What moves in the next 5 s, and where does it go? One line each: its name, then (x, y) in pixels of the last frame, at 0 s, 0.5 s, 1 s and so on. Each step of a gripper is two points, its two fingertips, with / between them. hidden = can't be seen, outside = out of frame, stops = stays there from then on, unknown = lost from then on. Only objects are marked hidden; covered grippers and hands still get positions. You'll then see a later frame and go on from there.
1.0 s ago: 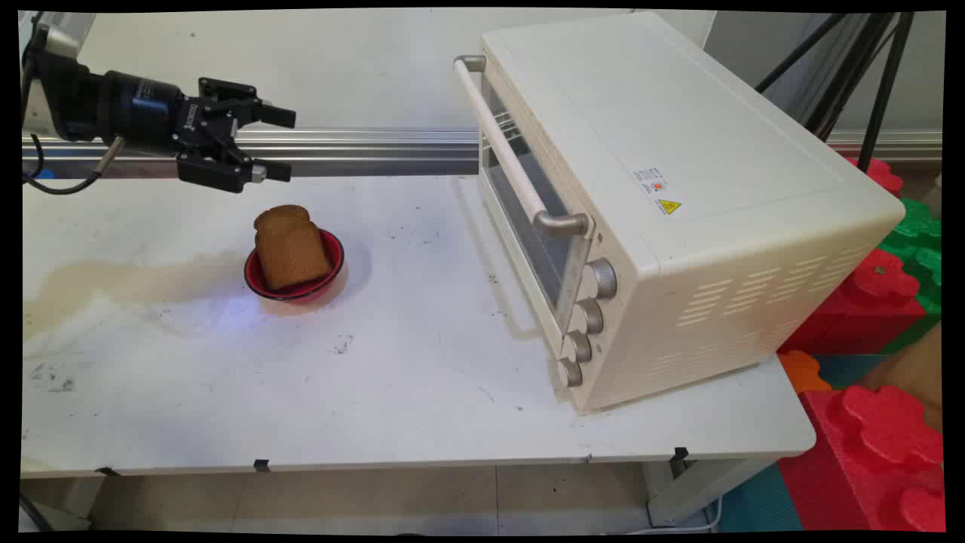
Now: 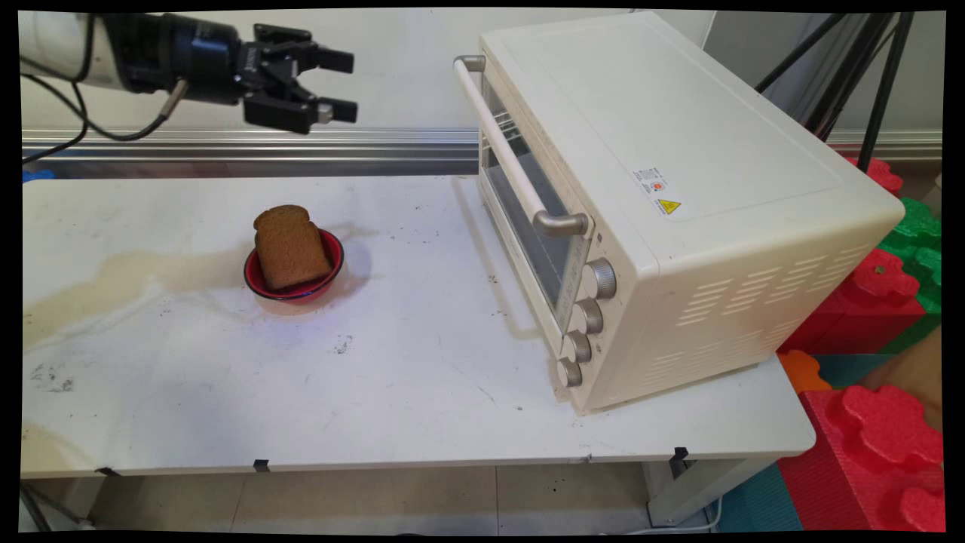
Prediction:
oven door with glass window and handle: (525, 199) (525, 199) (525, 199) (525, 199) (525, 199) (525, 199) (525, 199) (513, 200) (499, 203) (487, 209) (475, 217)
black robot gripper: (353, 63)/(356, 112) (397, 56)/(404, 103) (438, 64)/(450, 111) (463, 76)/(474, 116) (481, 91)/(483, 110) (492, 100)/(490, 109) (496, 103)/(493, 113) (486, 111)/(483, 122) (464, 120)/(461, 129) (443, 132)/(439, 141) (423, 149)/(418, 158)

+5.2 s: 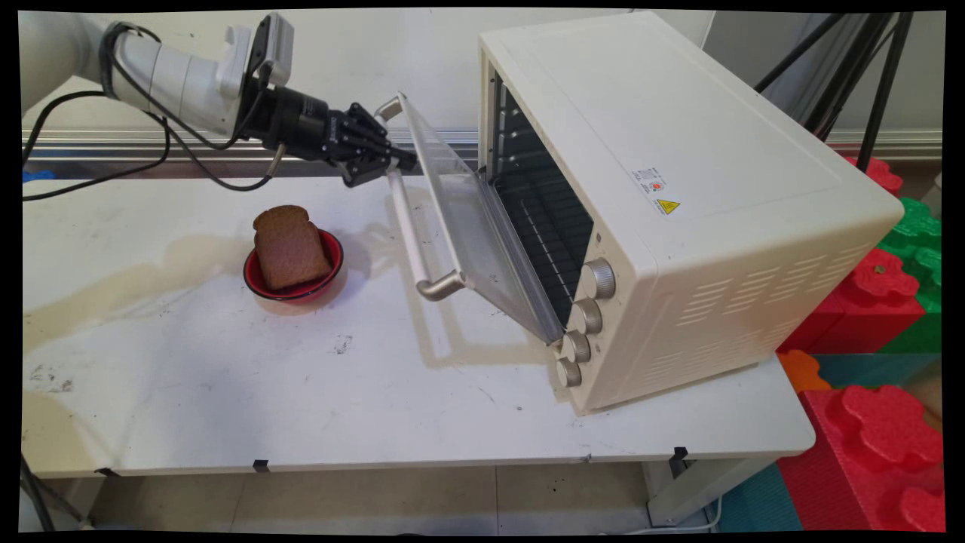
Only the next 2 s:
oven door with glass window and handle: (470, 220) (461, 229) (453, 236) (449, 245) (446, 253)
black robot gripper: (415, 157)/(410, 166) (402, 177)/(397, 186) (389, 193)/(384, 203) (379, 210)/(374, 220) (372, 224)/(368, 233)

